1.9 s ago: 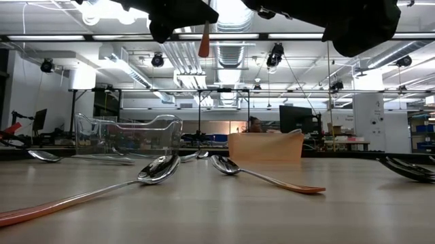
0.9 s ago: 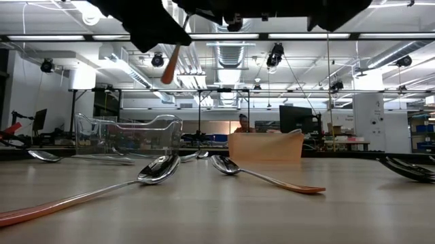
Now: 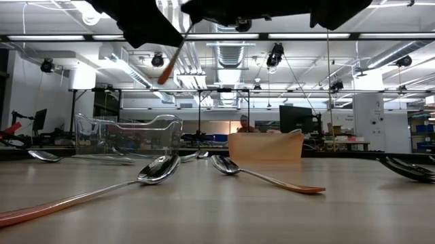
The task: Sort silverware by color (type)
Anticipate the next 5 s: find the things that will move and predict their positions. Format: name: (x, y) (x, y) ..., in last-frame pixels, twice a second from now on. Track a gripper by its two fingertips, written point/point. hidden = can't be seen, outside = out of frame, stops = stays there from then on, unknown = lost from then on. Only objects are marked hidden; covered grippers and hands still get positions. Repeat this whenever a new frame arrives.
copper-handled spoon: (180, 46) (198, 59) (193, 58) (189, 57) (177, 62) (102, 62) (12, 47) hidden hidden hidden hidden
robot's left gripper: (180, 43)/(180, 41) (192, 47)/(198, 43) (199, 55)/(205, 55) (201, 56)/(201, 56) (186, 66)/(186, 66) (108, 73)/(108, 73) outside outside outside outside outside
robot's right gripper: (184, 12)/(184, 13) (199, 30)/(199, 30) (194, 25)/(194, 25) (195, 29)/(195, 29) (193, 24)/(200, 28) (205, 41)/(212, 42) (209, 53)/(215, 53) (211, 58)/(218, 58) (213, 61)/(218, 61) stops

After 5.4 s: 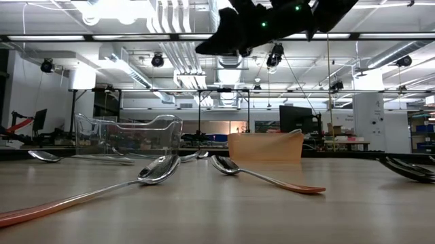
copper-handled spoon: hidden hidden (54, 5) hidden (100, 2) (104, 3) (155, 50) (175, 69) (173, 64) (172, 64) (168, 62)
robot's left gripper: outside outside outside outside outside outside (145, 11)/(147, 8) (158, 51)/(163, 52) (170, 61)/(176, 63) (179, 55)/(184, 57) (185, 60)/(187, 60)
robot's right gripper: (196, 51)/(198, 52) (194, 53)/(195, 55) (184, 27)/(182, 31) outside/(177, 1) outside outside (169, 19)/(169, 20) (186, 49)/(186, 49) (185, 43)/(185, 44) stops

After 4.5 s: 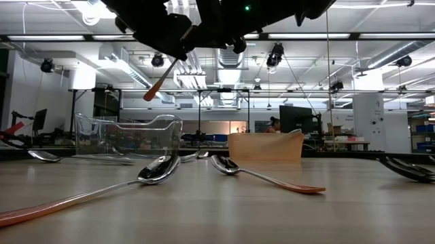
copper-handled spoon: (173, 64) (168, 62) (164, 60) (173, 64) (184, 70) (196, 75) (189, 68) (187, 64) (190, 65) stops
robot's left gripper: (179, 55)/(184, 57) (185, 59)/(186, 60) (187, 64)/(188, 64) (191, 65)/(191, 65) (189, 63)/(189, 63) (174, 53)/(174, 53) (184, 54)/(186, 50) (184, 57)/(187, 55) (185, 56)/(189, 55) (197, 62)/(203, 65) (200, 60)/(202, 60)
robot's right gripper: (185, 43)/(185, 44) (186, 45)/(186, 45) (182, 38)/(182, 38) (180, 39)/(184, 43) (181, 41)/(182, 42) (194, 52)/(194, 52) (195, 45)/(195, 45) (197, 45)/(197, 45) (200, 49)/(200, 49) stops

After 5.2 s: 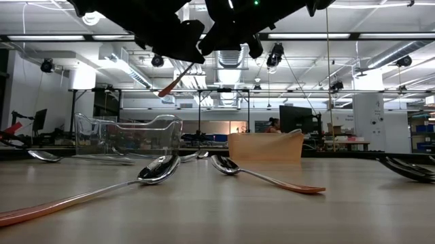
copper-handled spoon: (191, 65) (180, 64) hidden hidden hidden hidden hidden hidden hidden hidden hidden
robot's left gripper: (201, 60)/(202, 60) (199, 58)/(200, 58) (148, 44)/(148, 44) outside outside outside outside outside outside (20, 29)/(19, 20) (152, 2)/outside
robot's right gripper: (200, 48)/(200, 49) (195, 37)/(203, 43) (198, 14)/(207, 21) (202, 27)/(211, 33) (204, 31)/(212, 36) (204, 31)/(212, 36) (204, 32)/(212, 36) (204, 32)/(212, 37) (205, 32)/(213, 37) (205, 42)/(213, 46) (203, 46)/(210, 53)

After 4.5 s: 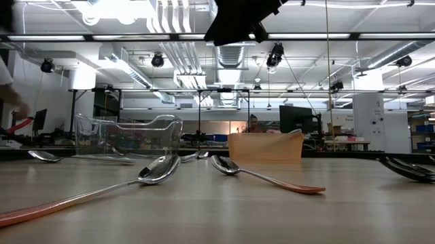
blue-handled fork: (420, 168) (420, 168) (420, 168) (420, 168) (420, 168) (420, 168) (420, 168) (420, 168) (417, 168) (405, 155) (381, 134)
robot's left gripper: (20, 29)/(19, 20) (152, 2)/outside (171, 69)/(170, 69) (172, 74)/(171, 75) stops
robot's right gripper: (205, 42)/(213, 46) (203, 46)/(210, 53) (243, 75)/(251, 79) (284, 70)/(297, 82) (376, 89)/(382, 94) outside outside outside outside (434, 162)/(434, 162) (386, 139)/(386, 139)

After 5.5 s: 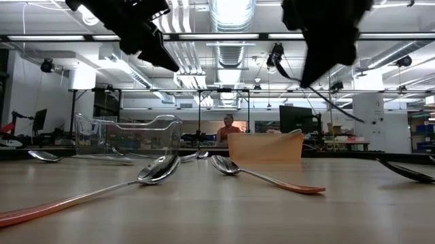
blue-handled fork: (315, 91) (225, 29) (186, 42) (159, 56) (149, 75) (147, 85) (146, 92) stops
robot's left gripper: (177, 69)/(176, 69) (161, 44)/(161, 44) (139, 28)/(139, 27) (131, 20)/(131, 19) (131, 20)/(131, 19) (134, 23)/(134, 22) (145, 41)/(146, 40) (149, 44)/(150, 44) (143, 43)/(144, 43) (132, 30)/(135, 30) (129, 43)/(136, 44)
robot's right gripper: (306, 88)/(306, 88) (222, 42)/(222, 42) (182, 40)/(182, 40) (154, 47)/(154, 47) (143, 75)/(143, 75) (142, 88)/(142, 88) stops

